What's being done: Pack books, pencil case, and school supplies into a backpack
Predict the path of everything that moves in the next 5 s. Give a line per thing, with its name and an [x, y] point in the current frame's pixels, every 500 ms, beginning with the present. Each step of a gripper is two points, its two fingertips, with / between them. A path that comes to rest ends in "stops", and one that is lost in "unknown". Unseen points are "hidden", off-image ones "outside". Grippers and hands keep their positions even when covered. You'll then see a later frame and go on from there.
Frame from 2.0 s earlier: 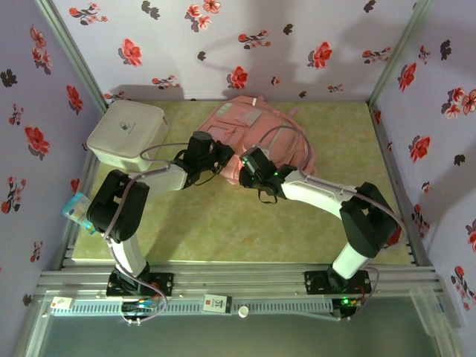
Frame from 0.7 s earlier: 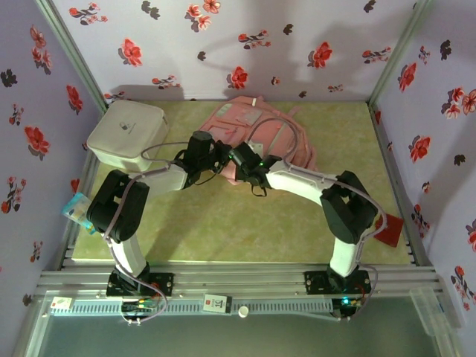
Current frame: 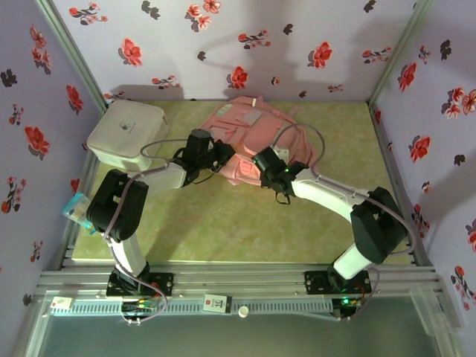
pink backpack: [258, 141] [258, 141] [258, 141] [260, 143] [252, 142] [249, 141] [246, 141] [244, 143] [242, 145] [241, 148] [240, 149]
left gripper: [234, 153]/[231, 156] [234, 153]/[231, 156] [234, 153]/[231, 156] [235, 154]/[232, 157] [227, 144]/[227, 150] [227, 150]/[226, 156] [227, 156]/[224, 162] [221, 155]/[219, 160] [213, 151]/[212, 156] [205, 147]/[206, 152] [206, 152]/[206, 156]
right gripper: [260, 171]/[261, 168] [260, 168]/[261, 165] [263, 169]/[264, 166] [277, 170]/[277, 166] [251, 181]/[251, 174] [247, 179]/[247, 173] [243, 177]/[243, 172] [242, 177]/[242, 173] stops

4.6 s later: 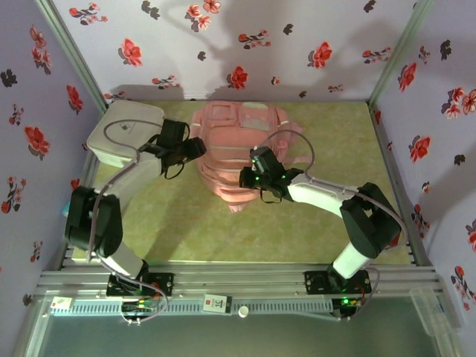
left gripper: [204, 147]/[205, 152] [207, 153]/[206, 158] [210, 159]/[208, 163] [212, 164]/[210, 168] [210, 164]/[208, 167] [212, 163]/[210, 167] [222, 161]/[220, 166] [232, 158]/[230, 165] [243, 173]/[239, 176] [242, 171]/[237, 175] [239, 171]/[235, 174]
right gripper: [240, 180]/[241, 176] [241, 180]/[242, 176] [242, 180]/[243, 176] [245, 180]/[246, 176] [253, 177]/[254, 172] [253, 177]/[253, 173] [256, 172]/[256, 168] [260, 167]/[260, 163] stops

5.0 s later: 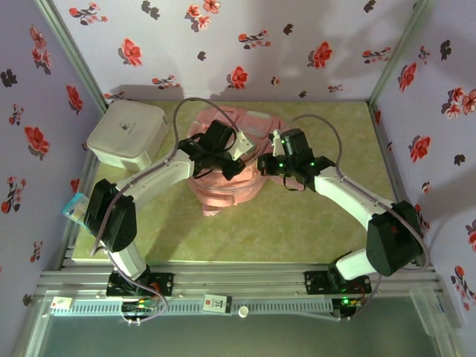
left gripper: [239, 171]/[235, 174] [240, 173]/[236, 176] [241, 174]/[237, 177] [243, 175]/[239, 179] [232, 164]/[229, 170] [223, 154]/[222, 160] [223, 152]/[222, 157] [226, 148]/[226, 153] [232, 143]/[232, 148] [240, 141]/[240, 146] [250, 139]/[250, 144]
right gripper: [258, 167]/[258, 162] [263, 163]/[264, 158] [269, 159]/[270, 154] [271, 151]/[273, 145] [259, 154]/[259, 147] [247, 159]/[247, 152] [246, 169]/[245, 163] [250, 180]/[248, 174] [255, 181]/[254, 176] [253, 185]/[251, 180] [248, 189]/[245, 184]

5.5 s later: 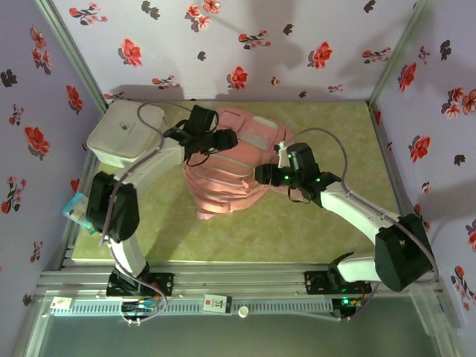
pink backpack: [236, 158] [236, 158] [236, 158] [236, 158] [235, 158] [235, 158] [238, 158] [246, 159] [254, 161] stops
left gripper: [235, 135]/[236, 142] [251, 168]/[251, 175] [263, 168]/[262, 172] [270, 167]/[269, 171] [269, 166]/[267, 169] [265, 163]/[264, 167] [263, 165]/[262, 169] [263, 171]/[261, 175] [263, 177]/[260, 181] [263, 177]/[260, 181] [255, 179]/[253, 184]
right gripper: [256, 178]/[255, 171] [262, 164]/[264, 158] [266, 162]/[268, 156] [269, 160]/[270, 155] [267, 161]/[269, 156] [265, 162]/[266, 158] [266, 162]/[268, 158] [274, 163]/[276, 158] [282, 164]/[285, 158] stops

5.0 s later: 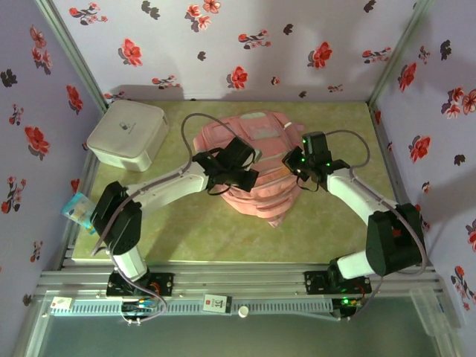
pink backpack: [253, 161] [253, 161] [251, 160] [245, 156] stops
red wallet: [388, 228] [388, 228] [388, 228] [388, 228] hidden hidden [388, 228] [379, 223] [350, 205] [330, 195] [324, 193]
left gripper: [255, 179]/[253, 184] [239, 181]/[237, 186] [226, 169]/[224, 174] [216, 157]/[215, 164] [207, 151]/[207, 158] [207, 151]/[207, 158] [207, 150]/[207, 158] [207, 150]/[207, 158] [207, 151]/[207, 159] [210, 151]/[210, 158] [216, 149]/[216, 157]
right gripper: [283, 162]/[286, 158] [283, 162]/[286, 158] [280, 160]/[282, 156] [274, 147]/[277, 141] [332, 176]/[337, 169] [353, 190]/[360, 187] [368, 205]/[374, 204] [363, 204]/[368, 203] [334, 189]/[339, 186] [317, 183]/[321, 179] [314, 186]/[319, 182]

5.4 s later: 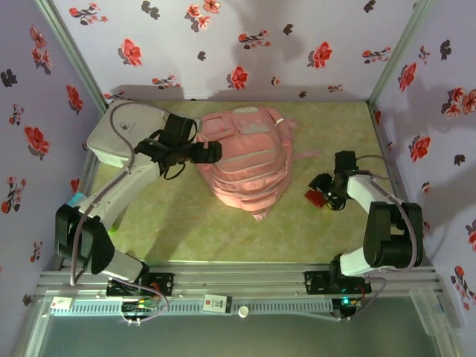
red wallet: [319, 192] [318, 192] [317, 190] [317, 183] [317, 173] [308, 166] [289, 164] [270, 161] [256, 153] [248, 144] [249, 146]
left gripper: [221, 148]/[220, 155] [233, 149]/[231, 157] [248, 161]/[244, 167] [255, 169]/[248, 174] [254, 169]/[247, 173] [253, 166]/[249, 168] [254, 160]/[250, 163] [255, 155]/[251, 158] [253, 148]/[249, 151] [249, 141]/[246, 145] [249, 140]/[246, 144]
right gripper: [312, 188]/[318, 184] [317, 190]/[321, 186] [321, 190]/[324, 186] [322, 183]/[325, 180] [323, 175]/[326, 172] [315, 171]/[318, 167] [297, 169]/[299, 165] [278, 167]/[279, 163] [264, 159]/[263, 154] [261, 154]/[258, 146] [281, 164]/[277, 152]

